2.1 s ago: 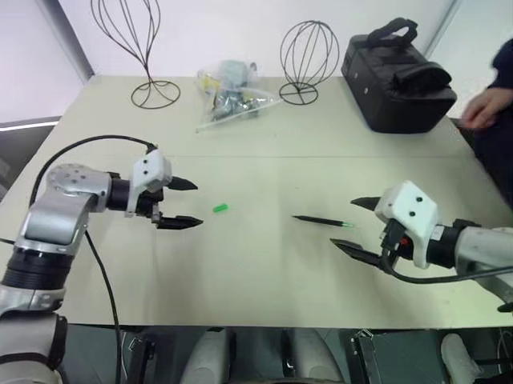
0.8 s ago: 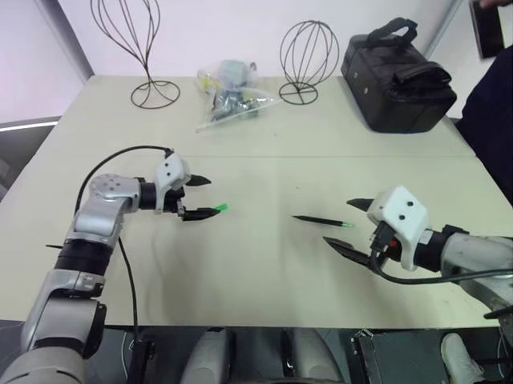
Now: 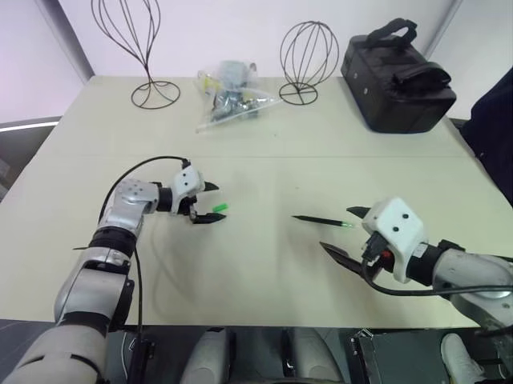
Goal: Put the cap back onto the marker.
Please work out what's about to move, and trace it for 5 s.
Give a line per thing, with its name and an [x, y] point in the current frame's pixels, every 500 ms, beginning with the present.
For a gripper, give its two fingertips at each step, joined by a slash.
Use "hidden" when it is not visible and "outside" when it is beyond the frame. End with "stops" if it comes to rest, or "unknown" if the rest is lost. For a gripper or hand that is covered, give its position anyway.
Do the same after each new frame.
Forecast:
green marker cap: [220, 208] [223, 204] [227, 198] [242, 183] [240, 174] [241, 174] [248, 173] [261, 172] [269, 176] [272, 174] [270, 182]
black marker: [323, 221] [323, 221] [323, 221] [323, 221] [323, 221] [325, 219] [335, 210] [342, 196] [333, 182] [317, 185] [314, 188]
left gripper: [220, 188]/[227, 216] [224, 191]/[229, 210] [230, 194]/[232, 202] [246, 180]/[247, 187] [244, 171]/[245, 178] [246, 171]/[247, 178] [253, 170]/[254, 178] [267, 169]/[267, 176] [273, 173]/[274, 180] [277, 171]/[278, 178] [275, 179]/[275, 186]
right gripper: [345, 209]/[319, 242] [347, 205]/[322, 238] [349, 201]/[325, 233] [330, 198]/[316, 230] [326, 208]/[317, 235] [332, 208]/[325, 228] [341, 205]/[337, 215] [347, 193]/[344, 199] [339, 180]/[336, 186] [323, 183]/[322, 189] [321, 186]/[319, 192]

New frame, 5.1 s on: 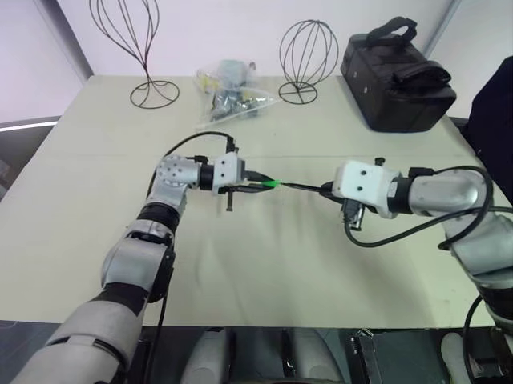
green marker cap: [270, 183] [269, 185] [270, 185] [272, 187] [274, 190] [275, 194] [274, 194] [274, 192] [273, 190] [286, 192] [299, 183]
black marker: [313, 189] [315, 190] [314, 191] [313, 192] [310, 194] [306, 198] [305, 198] [304, 196] [303, 194] [316, 196] [326, 192]
left gripper: [275, 181]/[274, 188] [273, 182]/[273, 190] [275, 182]/[275, 190] [278, 183]/[277, 191] [280, 187]/[279, 194] [281, 191]/[281, 199] [281, 191]/[280, 198] [280, 189]/[279, 197] [279, 188]/[278, 195] [278, 177]/[273, 203] [262, 167]/[263, 203]
right gripper: [321, 186]/[319, 193] [322, 187]/[320, 194] [321, 188]/[319, 196] [320, 189]/[318, 197] [317, 192]/[316, 199] [313, 196]/[312, 203] [312, 195]/[310, 202] [311, 193]/[309, 201] [310, 192]/[309, 199] [324, 193]/[322, 200] [334, 191]/[332, 197]

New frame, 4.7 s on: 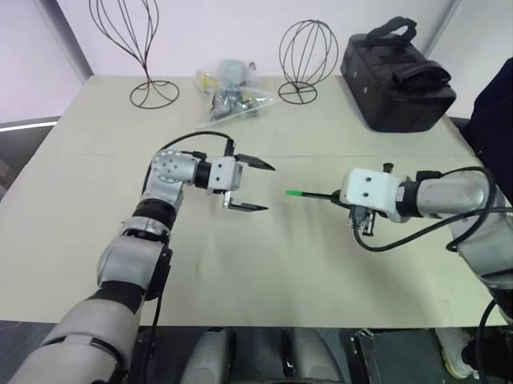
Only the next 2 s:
green marker cap: [294, 193] [302, 177] [318, 187] [334, 196] [344, 202]
black marker: [324, 196] [328, 189] [339, 202] [349, 215] [356, 222]
left gripper: [276, 170]/[269, 208] [252, 165]/[259, 199] [254, 177]/[256, 213] [255, 189]/[253, 227] [255, 198]/[251, 237]
right gripper: [332, 194]/[330, 201] [335, 189]/[333, 194] [345, 204]/[339, 209] [355, 220]/[346, 224] [371, 228]/[354, 231]

